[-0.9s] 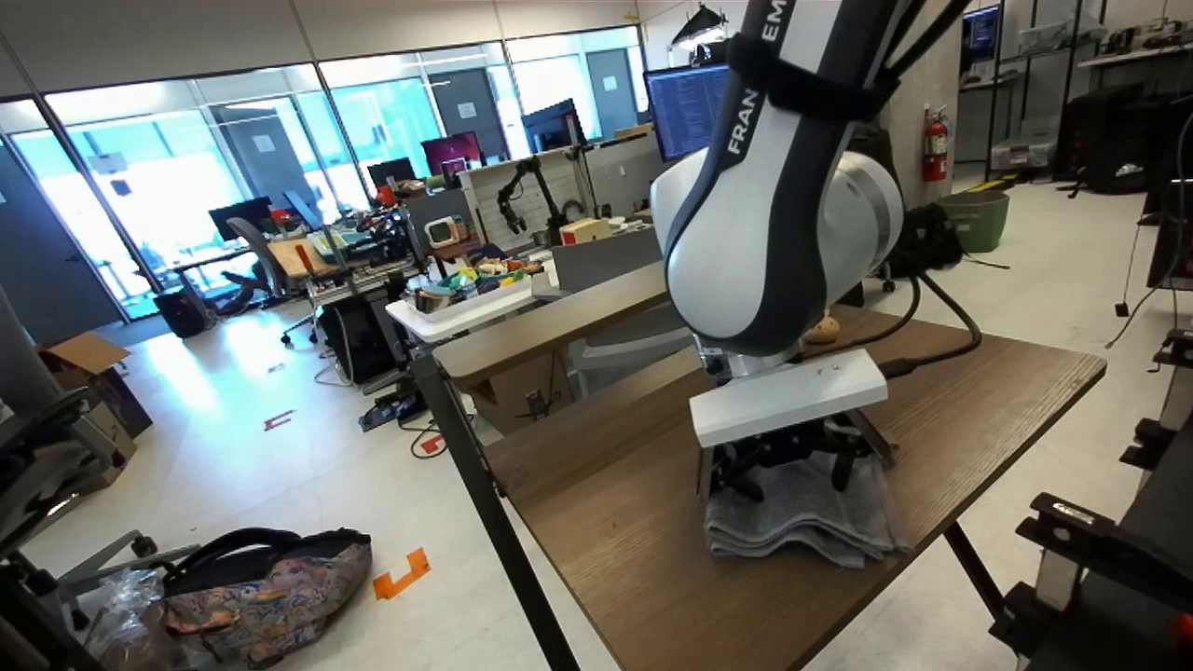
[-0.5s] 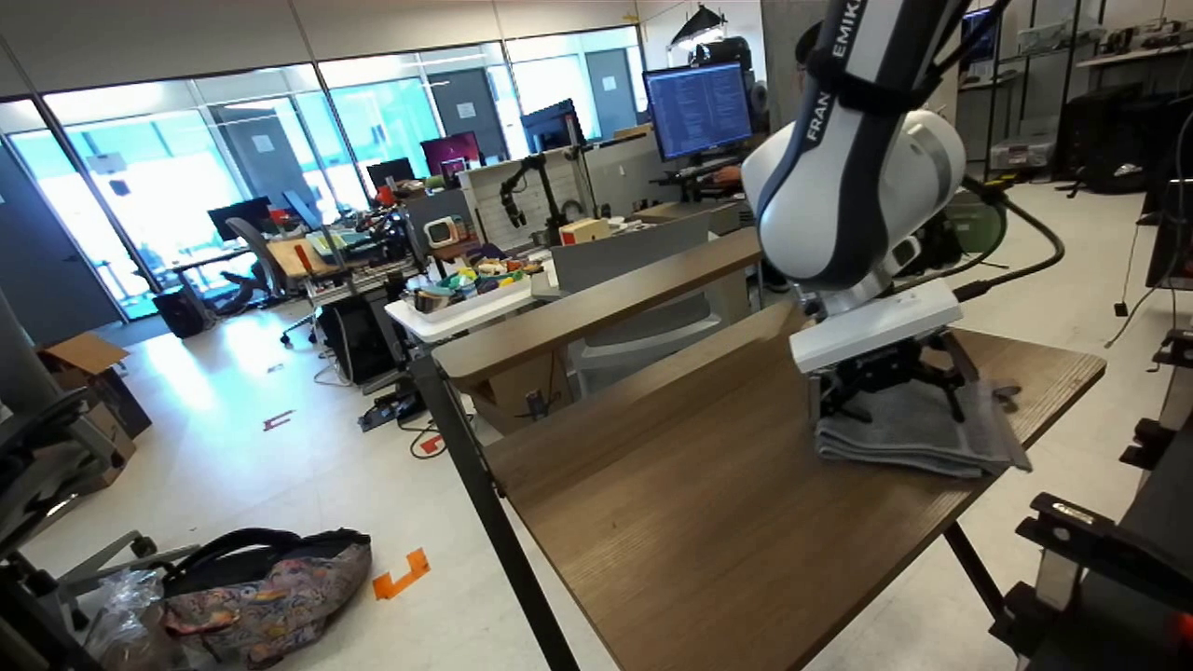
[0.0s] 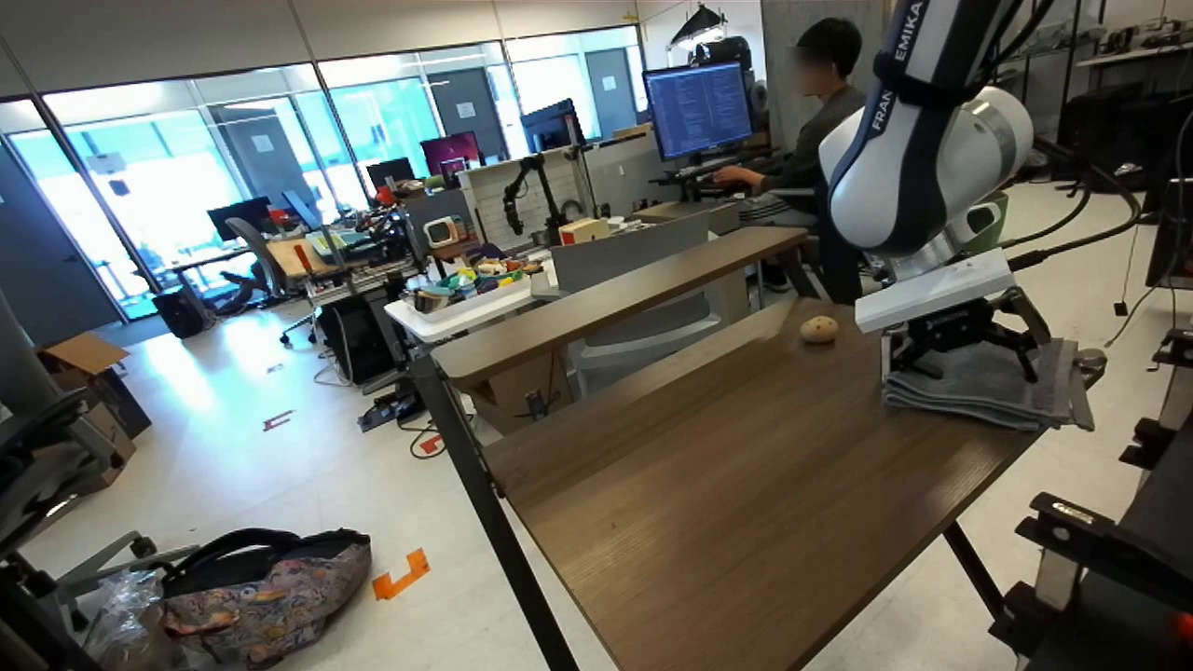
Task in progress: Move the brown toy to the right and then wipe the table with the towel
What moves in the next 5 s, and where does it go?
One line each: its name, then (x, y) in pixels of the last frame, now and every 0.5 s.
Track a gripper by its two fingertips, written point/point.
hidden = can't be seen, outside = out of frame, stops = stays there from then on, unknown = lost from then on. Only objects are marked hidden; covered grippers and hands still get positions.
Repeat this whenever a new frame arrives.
gray folded towel: (984, 378) (853, 447) (749, 461) (716, 413) (655, 420) (617, 465) (728, 432) (817, 416) (775, 489) (752, 519) (820, 439)
gripper: (1034, 376)/(947, 397) (926, 426)/(843, 445) (769, 497)/(688, 493) (753, 407)/(699, 390) (690, 431)/(639, 407) (646, 482)/(586, 456) (783, 419)/(721, 401) (863, 418)/(790, 409) (822, 505)/(735, 509) (800, 534)/(709, 545) (860, 451)/(779, 459)

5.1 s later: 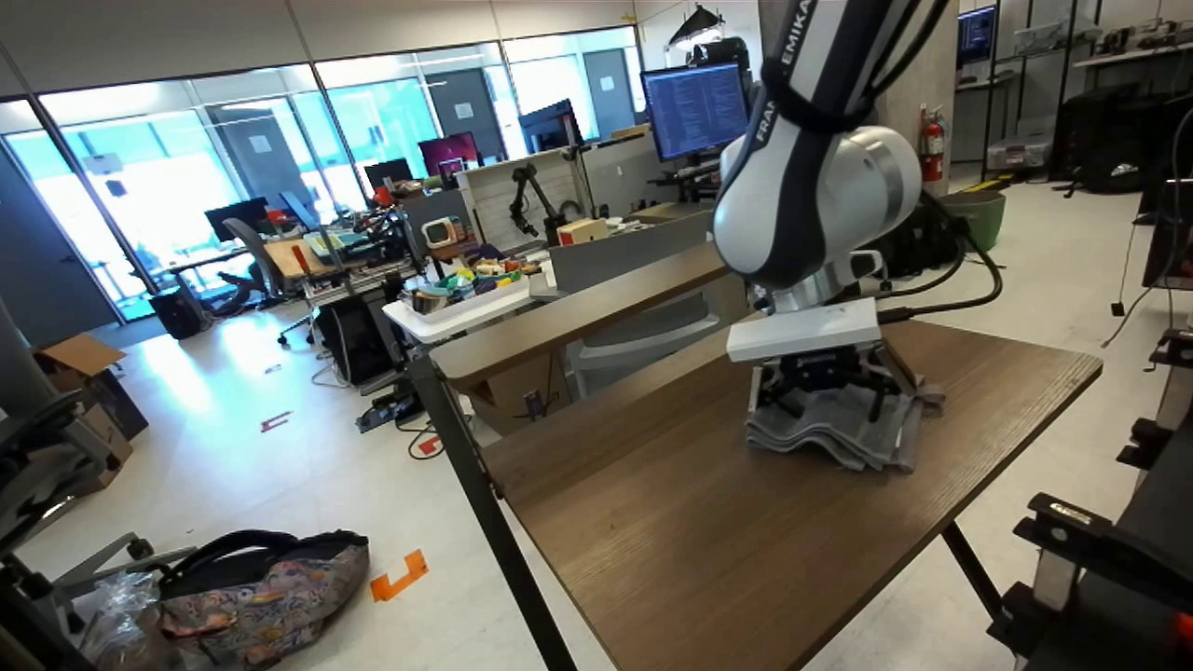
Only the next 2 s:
gray folded towel: (839, 417) (938, 373) (939, 371) (878, 381) (841, 388)
gripper: (886, 428)/(807, 434) (982, 378)/(904, 384) (978, 376)/(900, 386) (889, 378)/(812, 386) (869, 308)/(788, 311)

